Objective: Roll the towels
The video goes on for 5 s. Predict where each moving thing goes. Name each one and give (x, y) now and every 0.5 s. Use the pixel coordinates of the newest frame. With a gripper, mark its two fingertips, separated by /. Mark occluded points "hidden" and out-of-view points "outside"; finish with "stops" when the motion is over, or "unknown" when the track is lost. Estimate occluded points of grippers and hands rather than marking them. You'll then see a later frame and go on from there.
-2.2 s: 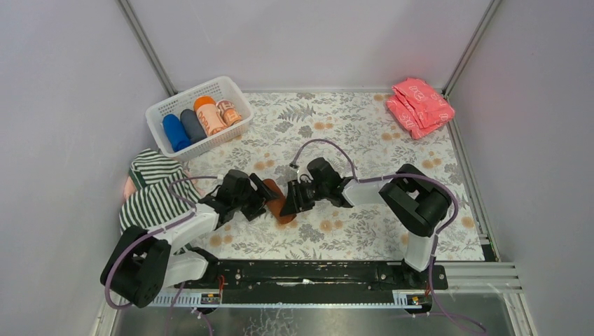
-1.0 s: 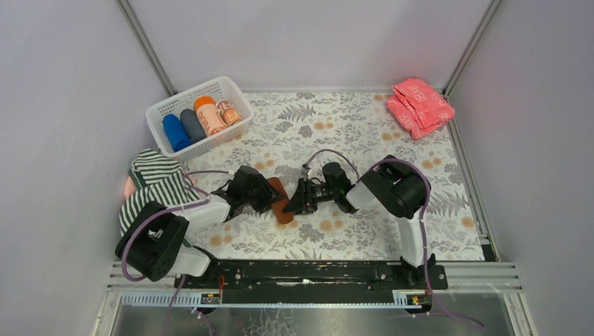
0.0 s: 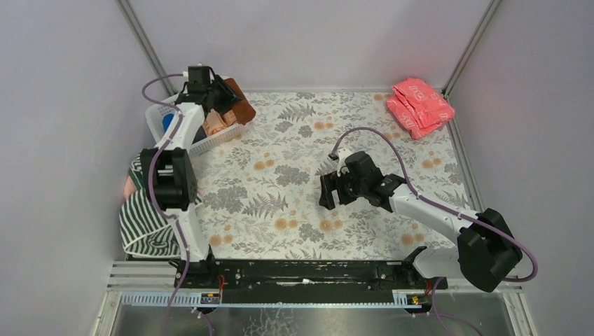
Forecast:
green and white striped towel: (158, 203) (158, 203) (158, 203) (158, 203) (158, 203) (158, 203) (158, 203) (158, 203) (161, 199) (163, 195) (189, 168)
robot's left gripper: (234, 103)/(239, 98) (229, 103)/(233, 98) (227, 109)/(233, 104) (223, 112)/(234, 104) (222, 110)/(235, 100) (207, 112)/(224, 99) (167, 169)/(189, 154) (158, 179)/(178, 166) (176, 179)/(181, 176) (171, 165)/(171, 165) (158, 104)/(158, 104)
robot's right gripper: (320, 203)/(339, 195) (322, 207)/(342, 198) (322, 208)/(342, 199) (322, 208)/(342, 198) (322, 206)/(342, 196) (327, 200)/(349, 190) (333, 196)/(355, 186) (337, 196)/(360, 187) (337, 195)/(361, 187) stops

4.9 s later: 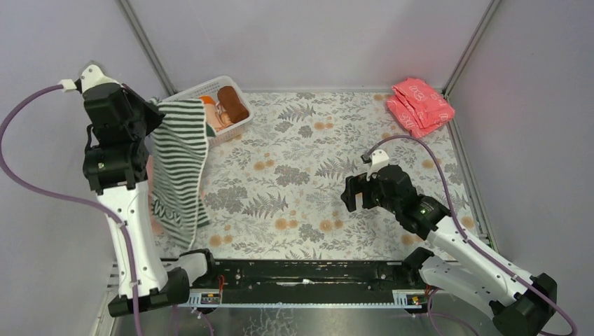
green and white striped towel: (178, 167) (275, 172) (306, 180) (306, 179) (306, 179) (306, 179) (306, 179) (302, 178) (299, 177) (280, 157) (294, 171)
robot's left gripper: (153, 107)/(153, 107) (283, 103)/(285, 103) (307, 150)/(325, 150) (229, 187)/(244, 177) (225, 200)/(234, 194) (227, 208)/(235, 203) (235, 203)/(235, 203) (219, 174)/(219, 174) (213, 171)/(213, 171) (195, 131)/(195, 131) (196, 155)/(196, 155)
robot's right gripper: (341, 195)/(365, 187) (351, 186)/(377, 181) (359, 184)/(386, 181) (354, 190)/(381, 188) (353, 192)/(379, 189) (351, 194)/(377, 191) (351, 194)/(377, 191) (357, 201)/(381, 201) (349, 197)/(367, 199) (375, 133)/(375, 133) (364, 166)/(380, 164)

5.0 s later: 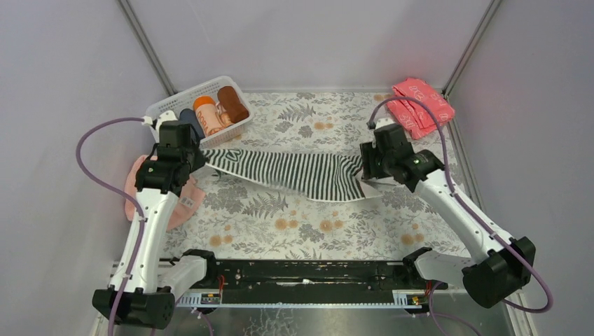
green and white striped towel: (295, 173) (297, 177) (292, 179) (290, 177) (292, 178) (294, 179) (294, 179) (294, 179) (296, 164) (298, 147) (304, 166)
robot's left gripper: (197, 157)/(197, 157) (199, 170)/(199, 170) (183, 168)/(183, 168) (181, 162)/(181, 162) (184, 162)/(184, 162) (185, 162)/(185, 162) (185, 162)/(185, 162) (184, 162)/(184, 162) (184, 149)/(184, 149) (163, 97)/(163, 97) (144, 131)/(144, 131)
robot's right gripper: (364, 170)/(380, 168) (370, 197)/(385, 201) (358, 205)/(373, 209) (367, 198)/(385, 203) (378, 189)/(393, 194) (371, 202)/(384, 206) (369, 203)/(380, 206) (371, 208)/(374, 208) (392, 182)/(392, 182) (446, 115)/(446, 115) (481, 135)/(481, 135)

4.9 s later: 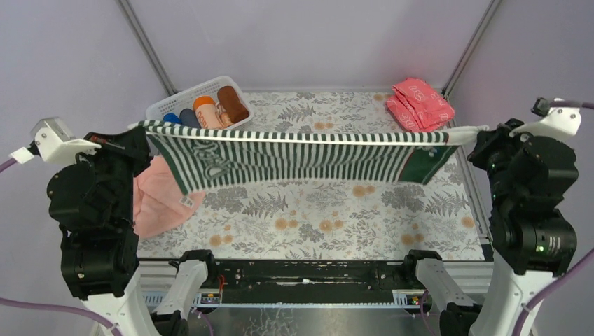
green and white striped towel: (301, 156) (319, 207) (322, 184) (323, 164) (323, 170) (323, 176) stops
robot's left gripper: (138, 128)/(138, 128) (205, 160)/(205, 160) (224, 144)/(224, 144) (225, 129)/(225, 129) (223, 145)/(223, 145) (224, 182)/(224, 182) (223, 187)/(223, 187) (226, 199)/(226, 199) (225, 200)/(226, 198) (218, 197)/(225, 189) (238, 173)/(248, 166)
robot's right gripper: (482, 130)/(482, 130) (432, 154)/(432, 154) (416, 138)/(416, 138) (416, 121)/(416, 121) (424, 142)/(424, 142) (426, 179)/(426, 179) (428, 184)/(429, 184) (425, 191)/(426, 191) (421, 189)/(429, 194) (424, 169)/(442, 180) (405, 151)/(422, 162)

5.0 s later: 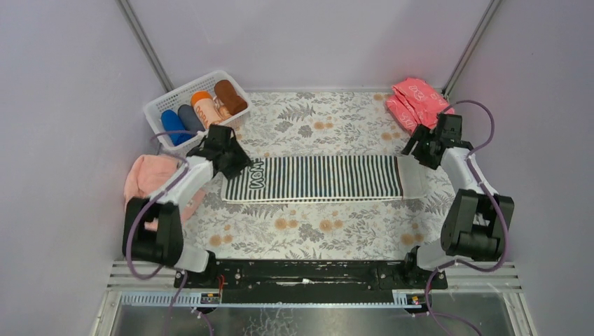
robot's left gripper: (241, 172)/(251, 165) (240, 179)/(248, 172) (235, 181)/(244, 172) (238, 181)/(249, 171) (237, 191)/(248, 180) (236, 176)/(248, 164) (236, 168)/(244, 156) (236, 168)/(246, 155) (225, 148)/(243, 137) (213, 154)/(235, 145) (209, 156)/(231, 148)
robot's right gripper: (403, 151)/(419, 162) (397, 154)/(412, 165) (397, 144)/(410, 156) (383, 158)/(394, 170) (389, 173)/(401, 187) (390, 144)/(400, 156) (385, 142)/(389, 154) (399, 136)/(408, 149) (401, 162)/(416, 170) (398, 175)/(412, 179) (403, 175)/(403, 175)

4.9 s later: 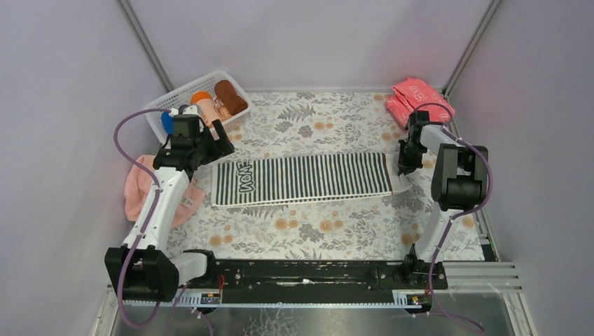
green and white striped towel: (313, 179) (342, 176) (345, 176) (331, 176) (324, 177) (322, 177) stops
robot's left gripper: (209, 156)/(232, 147) (208, 157)/(230, 148) (207, 158)/(230, 149) (214, 160)/(235, 152) (215, 161)/(237, 153) (217, 161)/(238, 153) (217, 162)/(239, 154) (217, 162)/(239, 154) (227, 169)/(245, 161) (255, 187)/(265, 180) (265, 191)/(266, 190)
robot's right gripper: (401, 176)/(401, 176) (450, 158)/(450, 158) (391, 157)/(391, 157) (334, 152)/(334, 152) (303, 161)/(303, 161) (292, 171)/(293, 171) (291, 174)/(292, 174) (289, 173)/(290, 173) (283, 177)/(285, 177) stops

